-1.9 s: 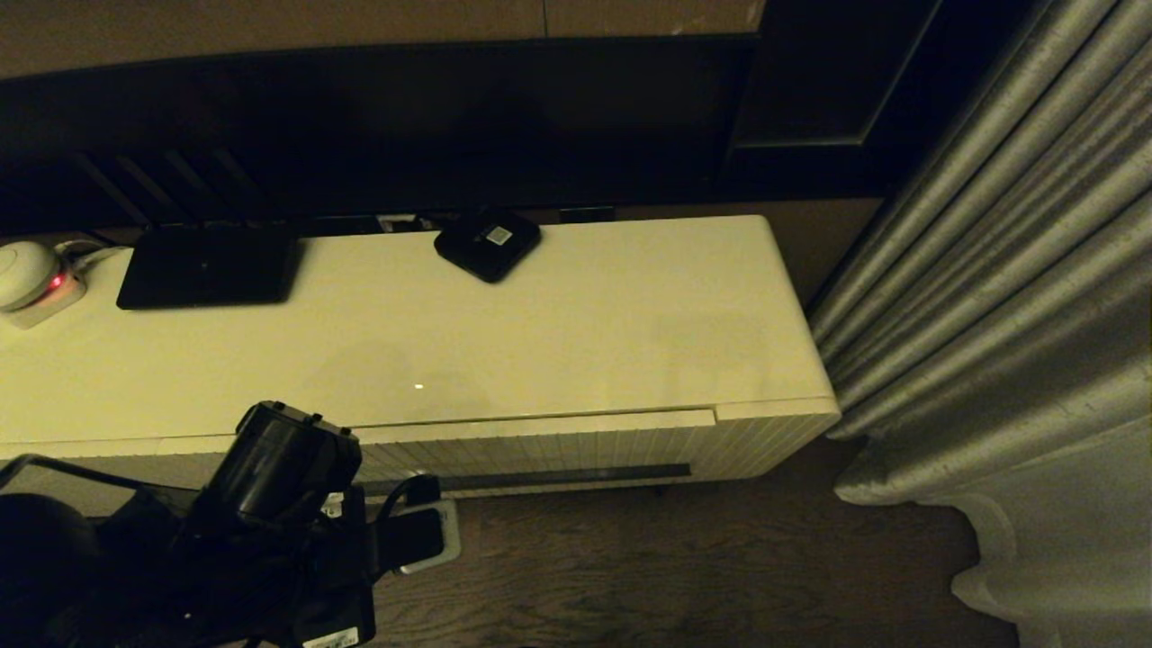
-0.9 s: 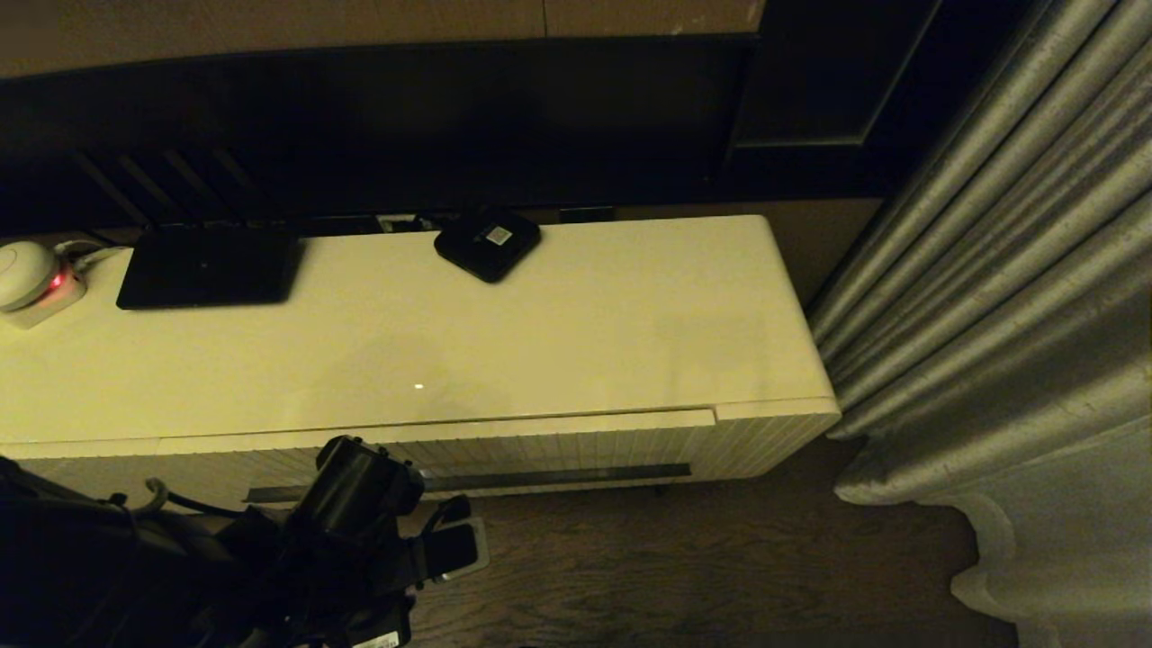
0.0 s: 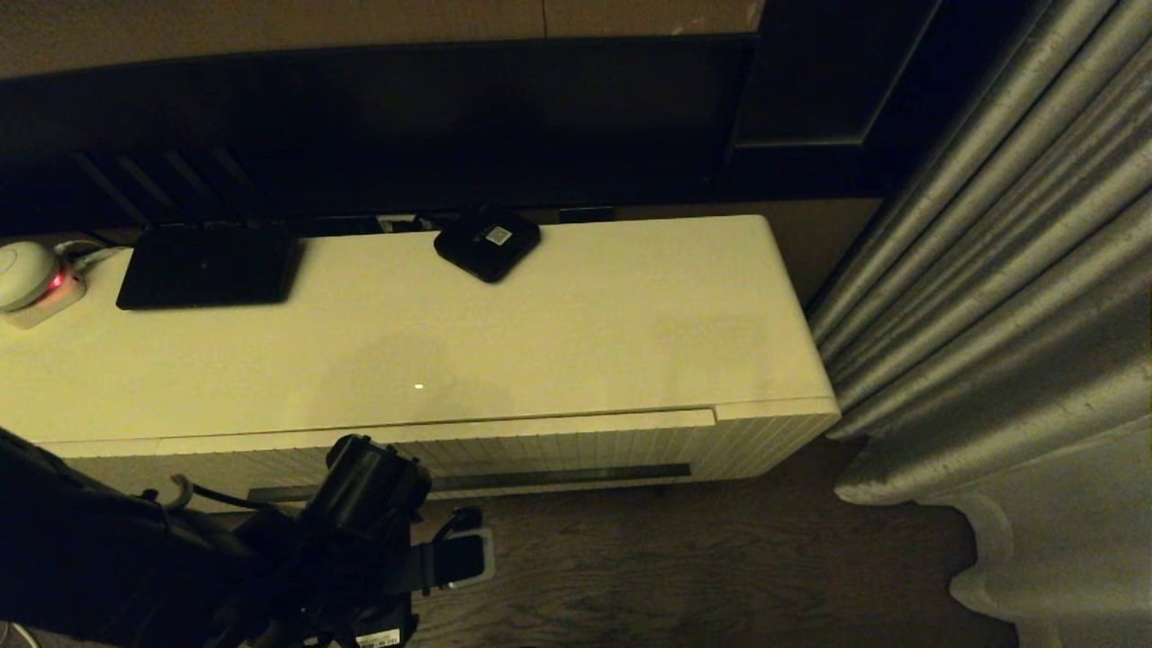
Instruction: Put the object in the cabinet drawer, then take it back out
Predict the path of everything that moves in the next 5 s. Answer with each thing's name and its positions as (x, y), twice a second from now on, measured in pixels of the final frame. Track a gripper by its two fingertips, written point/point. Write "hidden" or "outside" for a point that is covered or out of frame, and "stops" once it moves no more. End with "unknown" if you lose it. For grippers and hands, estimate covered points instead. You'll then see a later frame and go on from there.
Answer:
robot's left gripper: (411, 519)/(413, 614) (421, 514)/(414, 613) (437, 504)/(430, 600) (436, 500)/(432, 593) (441, 495)/(439, 586) (441, 488)/(441, 576) (443, 477)/(446, 563) (445, 477)/(449, 560) (446, 477)/(451, 560) (441, 493)/(443, 579) (430, 518)/(429, 610)

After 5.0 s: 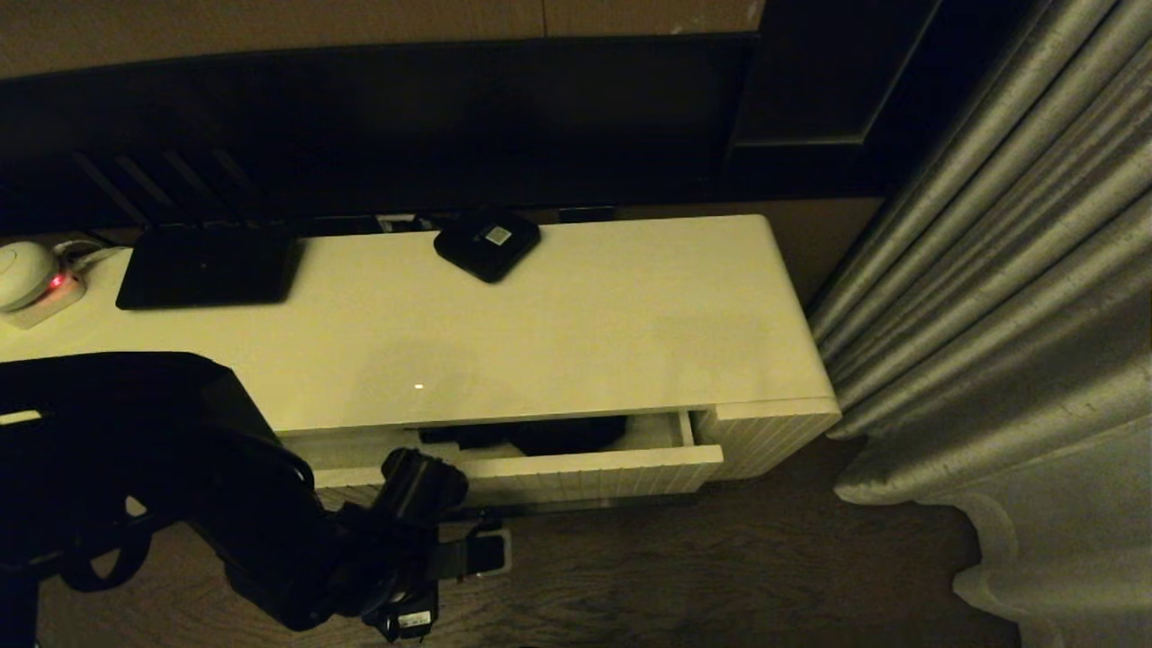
robot's left gripper: (430, 518)/(429, 610) (432, 543)/(429, 642) (431, 539)/(432, 639) (413, 499)/(433, 599) (359, 478)/(381, 522) (321, 453)/(323, 454) (358, 480)/(360, 480) (376, 490)/(378, 489) (384, 475)/(386, 474) (391, 458)/(393, 458) (387, 450)/(389, 450)

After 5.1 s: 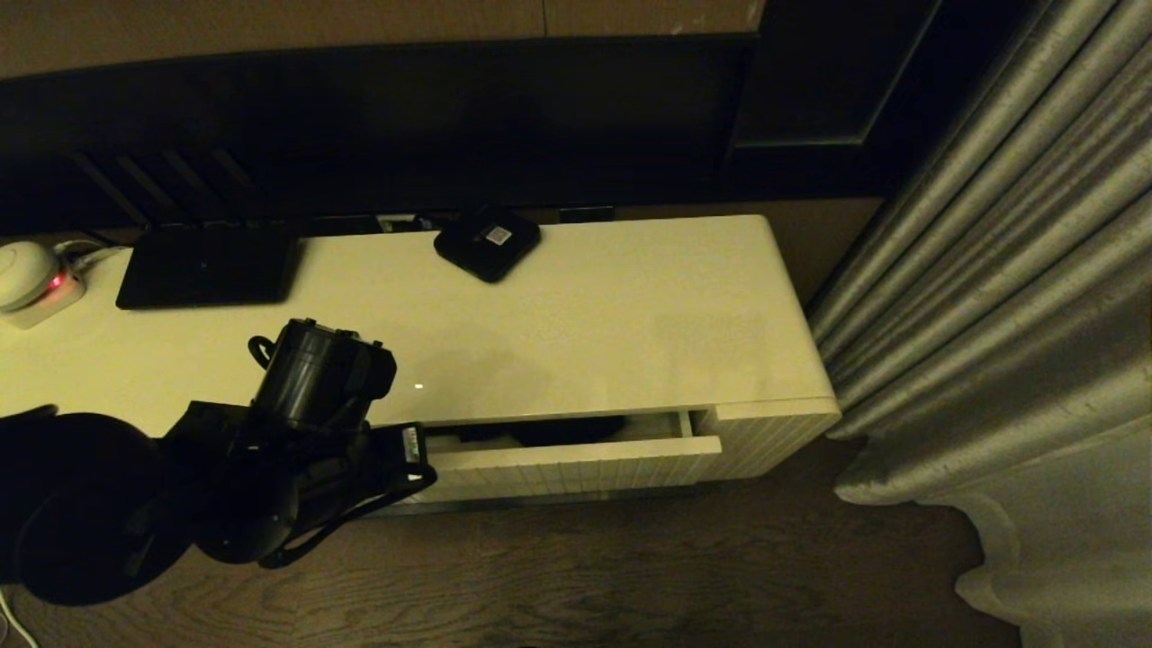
white fluted drawer: (441, 464) (441, 464) (441, 464) (441, 478) (442, 490) (442, 501) (443, 513) (444, 528) stops
black folding umbrella: (529, 409) (529, 409) (529, 409) (529, 429) (530, 449) (532, 469) (533, 488) (535, 511) stops
robot's left gripper: (387, 449)/(389, 449) (401, 448)/(402, 447) (405, 436)/(407, 435) (412, 468)/(414, 468) (422, 495)/(423, 494) (425, 530)/(427, 530) (425, 573)/(427, 572) (423, 608)/(425, 608) (424, 608)/(425, 608) (426, 545)/(428, 545) (400, 523)/(402, 523)

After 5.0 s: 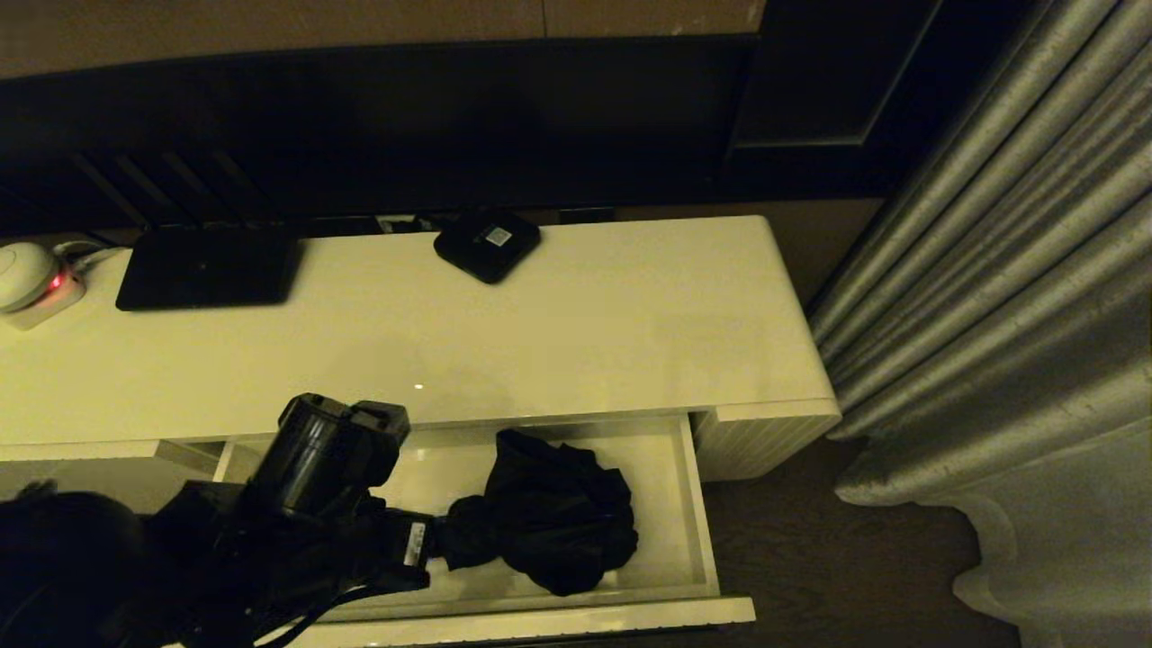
robot's left gripper: (400, 523)/(402, 523) (383, 514)/(384, 516) (414, 503)/(414, 505) (441, 481)/(447, 526) (474, 454)/(482, 531) (483, 457)/(491, 546) (494, 461)/(502, 550) (502, 458)/(511, 545) (506, 462)/(515, 545) (510, 484)/(515, 523) (504, 484)/(509, 520)

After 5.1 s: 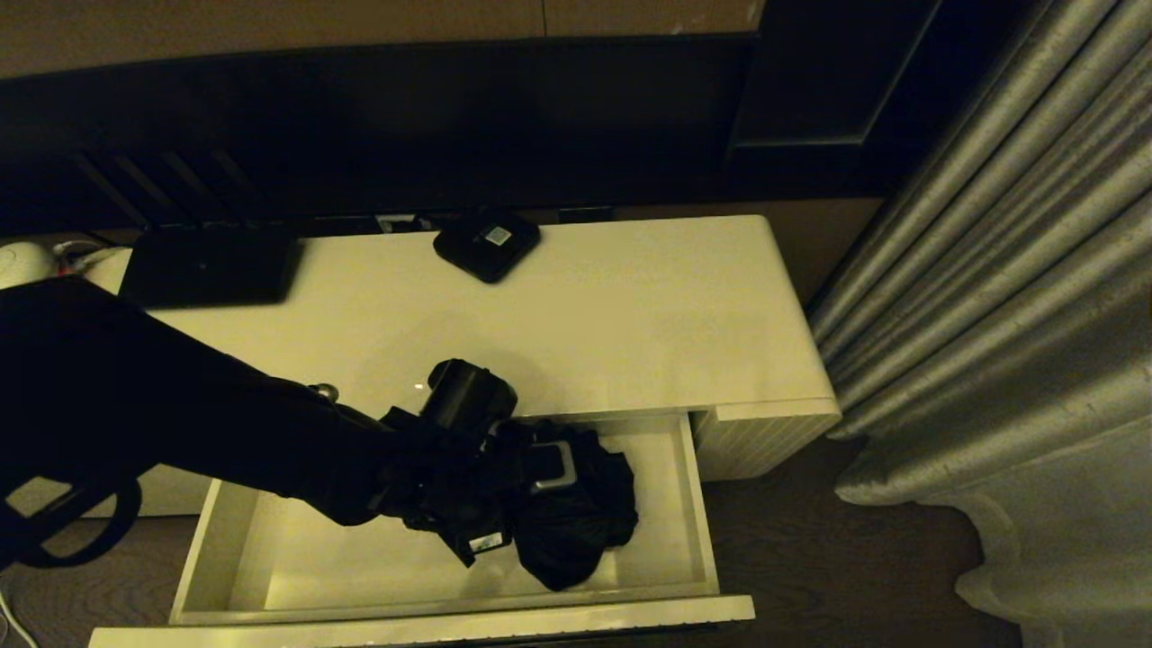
black folding umbrella: (536, 499) (517, 479) (477, 452) (449, 383) (463, 348) (493, 338) stops
robot's left gripper: (503, 482)/(508, 518) (482, 452)/(488, 488) (431, 426)/(438, 464) (376, 353)/(391, 392) (399, 329)/(418, 361) (453, 324)/(469, 351) (444, 313)/(480, 373) (408, 273)/(455, 357) (330, 395)/(336, 419) outside outside

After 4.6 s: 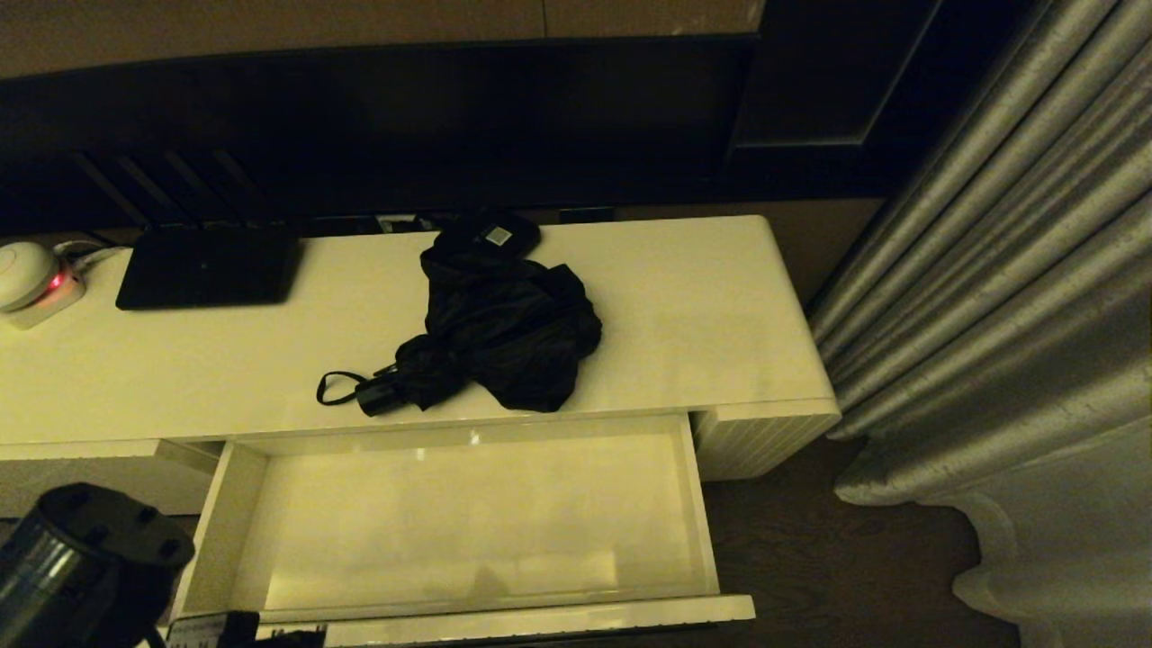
white fluted drawer: (445, 531) (445, 531) (445, 531) (445, 530) (444, 516) (443, 508) (443, 500) (442, 487) (441, 472) (441, 464) (439, 458)
robot's left gripper: outside outside outside outside (422, 614)/(422, 617) (429, 585)/(429, 587) (437, 567)/(438, 569) (448, 537)/(449, 538) (459, 489)/(460, 491) (463, 482)/(463, 483) (464, 465)/(465, 466)

